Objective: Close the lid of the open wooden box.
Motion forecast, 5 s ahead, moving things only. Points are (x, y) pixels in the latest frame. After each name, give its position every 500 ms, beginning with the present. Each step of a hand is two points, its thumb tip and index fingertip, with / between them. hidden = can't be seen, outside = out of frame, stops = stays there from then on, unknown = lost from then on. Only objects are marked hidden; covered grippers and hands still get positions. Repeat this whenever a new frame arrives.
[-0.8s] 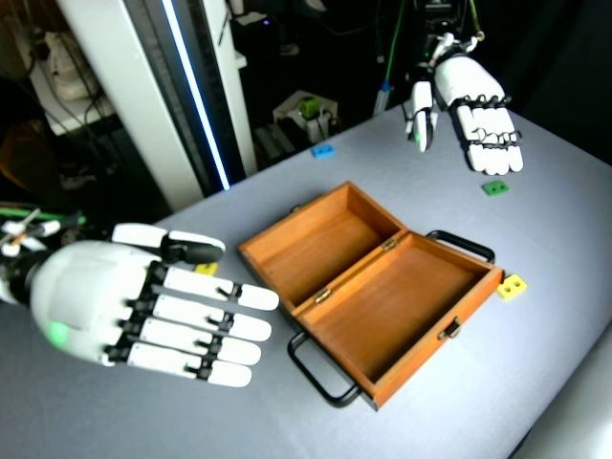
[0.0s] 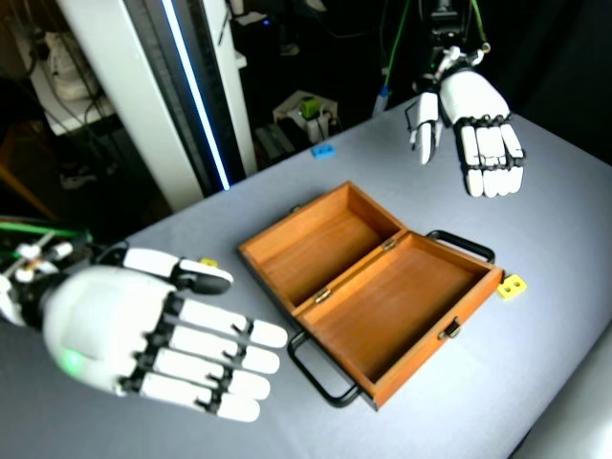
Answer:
wooden box lid: (397, 309) (397, 309) (397, 309) (397, 309) (397, 308) (390, 295) (373, 265) (356, 235) (342, 216) (334, 214) (329, 216)
left robot hand: (230, 283)/(286, 338) (247, 312)/(299, 372) (257, 328)/(308, 390) (268, 335)/(318, 395) (274, 338)/(323, 396) (273, 325)/(324, 380) (268, 291)/(325, 341) (263, 257)/(326, 303) (257, 239)/(324, 281) (251, 248)/(315, 284) (241, 253)/(312, 281)
right robot hand: (424, 163)/(475, 195) (422, 189)/(485, 229) (422, 207)/(486, 250) (423, 217)/(480, 258) (423, 223)/(476, 261) (421, 217)/(471, 255) (418, 194)/(464, 239) (415, 171)/(456, 224) (411, 161)/(448, 212) (406, 167)/(439, 208) (415, 174)/(447, 201)

